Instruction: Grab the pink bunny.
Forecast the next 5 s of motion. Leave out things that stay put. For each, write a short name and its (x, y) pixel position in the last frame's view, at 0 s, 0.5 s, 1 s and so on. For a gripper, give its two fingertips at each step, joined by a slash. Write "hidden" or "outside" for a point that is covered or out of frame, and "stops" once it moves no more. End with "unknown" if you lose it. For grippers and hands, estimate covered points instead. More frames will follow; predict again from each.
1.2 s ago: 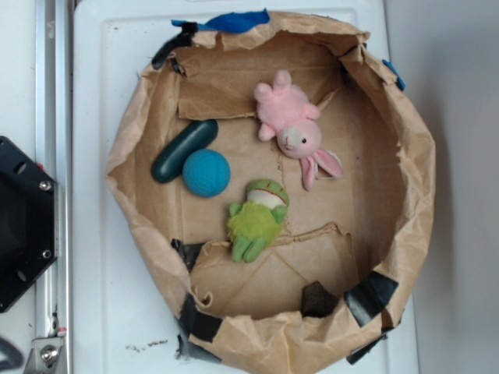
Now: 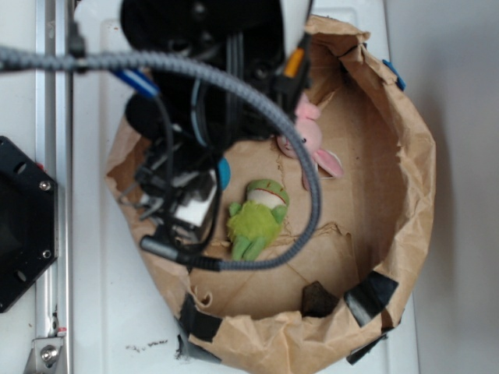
robot's right gripper: (251, 114)/(209, 209) (249, 173)/(194, 243) (297, 138)/(250, 207) (307, 141)/(262, 205) (300, 152)/(257, 210) (286, 135)/(242, 193) (285, 133)/(241, 190) (276, 138)/(228, 196) (291, 122)/(242, 184) (320, 111)/(272, 170) (328, 109)/(285, 162)

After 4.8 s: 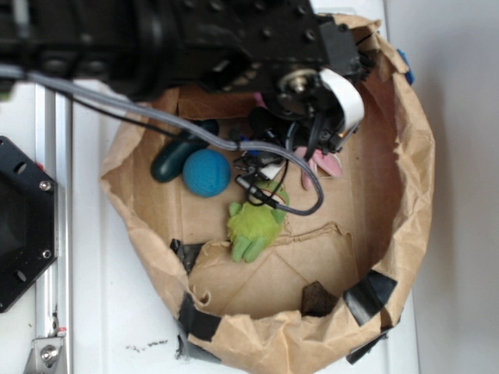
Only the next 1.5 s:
pink plush bunny: (295, 125) (298, 126) (305, 122) (311, 142)
green plush frog: (258, 219) (264, 217) (270, 216) (261, 221)
blue ball: (207, 173) (210, 172) (221, 165) (203, 189)
robot's right gripper: (327, 110)/(282, 165) (330, 114)/(289, 163) (336, 119)/(304, 156) (346, 128)/(315, 178)

